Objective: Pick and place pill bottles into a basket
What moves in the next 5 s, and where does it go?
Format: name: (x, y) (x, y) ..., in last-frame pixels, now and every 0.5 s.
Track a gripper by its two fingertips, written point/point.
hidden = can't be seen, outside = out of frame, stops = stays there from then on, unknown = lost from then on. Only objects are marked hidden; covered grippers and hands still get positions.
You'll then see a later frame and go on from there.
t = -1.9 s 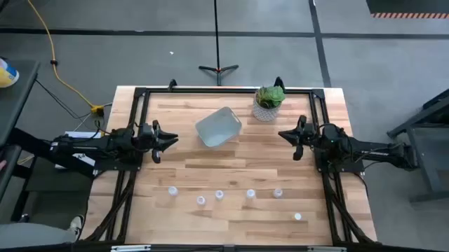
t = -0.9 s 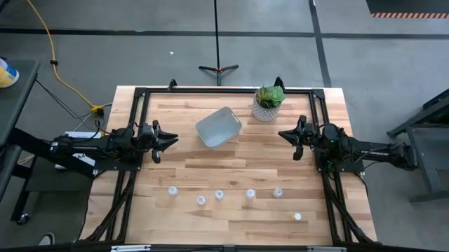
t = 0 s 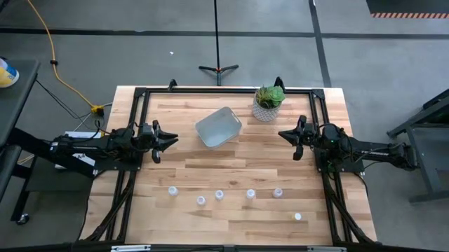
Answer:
robot's right gripper: (278, 133)/(278, 133) (278, 133)/(278, 133) (278, 133)/(278, 133) (278, 132)/(278, 132) (278, 134)/(278, 134) (284, 133)/(282, 126) (274, 163)/(273, 151) (276, 190)/(275, 179) (277, 197)/(276, 186) stops

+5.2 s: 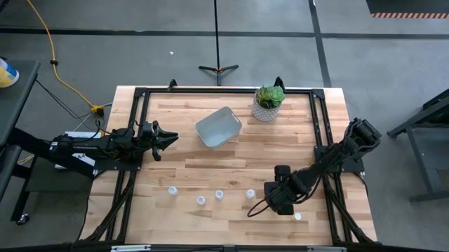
robot's right gripper: (277, 197)/(277, 186) (278, 198)/(278, 190) (276, 199)/(276, 191) (273, 187)/(273, 180) (247, 152)/(248, 145) (229, 121)/(231, 114) (227, 116)/(229, 111) (231, 125)/(232, 120) (232, 129)/(233, 124) (233, 130)/(235, 123) (226, 120)/(229, 111)

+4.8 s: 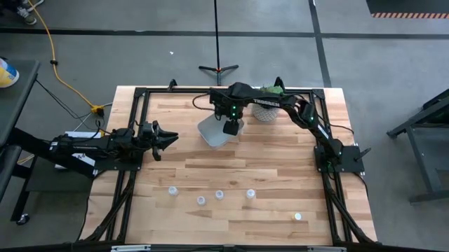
white pill bottle: (250, 194) (250, 194) (250, 194) (250, 194) (250, 194) (250, 194) (250, 194) (250, 193) hidden hidden (222, 128)
robot's right gripper: (233, 127)/(235, 118) (219, 124)/(221, 114) (245, 168)/(243, 157) (247, 187)/(246, 175) (248, 199)/(246, 188) (250, 198)/(247, 187) (250, 198)/(248, 188) (249, 199)/(248, 190) (242, 189)/(241, 182) (223, 133)/(225, 128) (224, 129)/(226, 124)

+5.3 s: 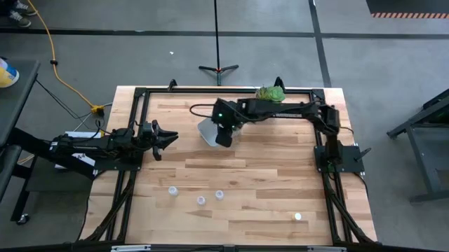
robot's right gripper: (220, 129)/(222, 124) (219, 129)/(221, 125) (219, 135)/(222, 130) (218, 135)/(222, 127) (206, 124)/(208, 115) (223, 152)/(224, 145) (270, 191)/(269, 185) (280, 216)/(279, 209) (282, 223)/(279, 212) (298, 229)/(293, 215) (296, 224)/(293, 212)

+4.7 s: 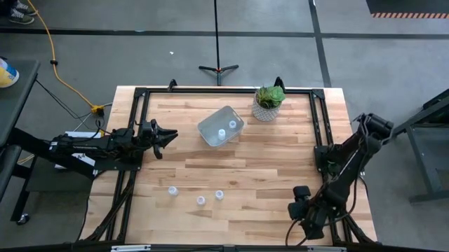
robot's right gripper: (299, 225)/(296, 212) (297, 224)/(295, 213) (298, 223)/(296, 214) (296, 223)/(295, 217) (259, 190)/(258, 184) (229, 123)/(229, 117) (230, 123)/(230, 119) (231, 135)/(230, 130) (230, 137)/(230, 133) (230, 138)/(230, 132) (216, 125)/(215, 119)

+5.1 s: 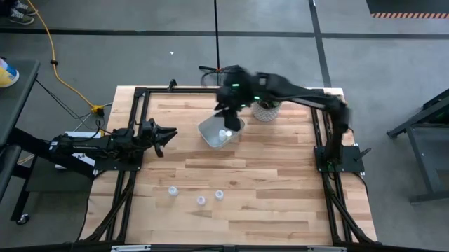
robot's left gripper: (175, 128)/(177, 132) (175, 127)/(176, 131) (175, 127)/(176, 131) (171, 120)/(171, 124) (155, 107)/(154, 114) (183, 141)/(180, 151) (186, 177)/(182, 185) (177, 180)/(174, 190) (176, 180)/(171, 195) (175, 183)/(170, 198) (175, 184)/(171, 197)
robot's right gripper: (215, 117)/(215, 112) (253, 121)/(253, 120) (279, 131)/(279, 131) (285, 129)/(285, 128) (285, 128)/(285, 128) (284, 129)/(284, 129) (283, 131)/(283, 131) stops

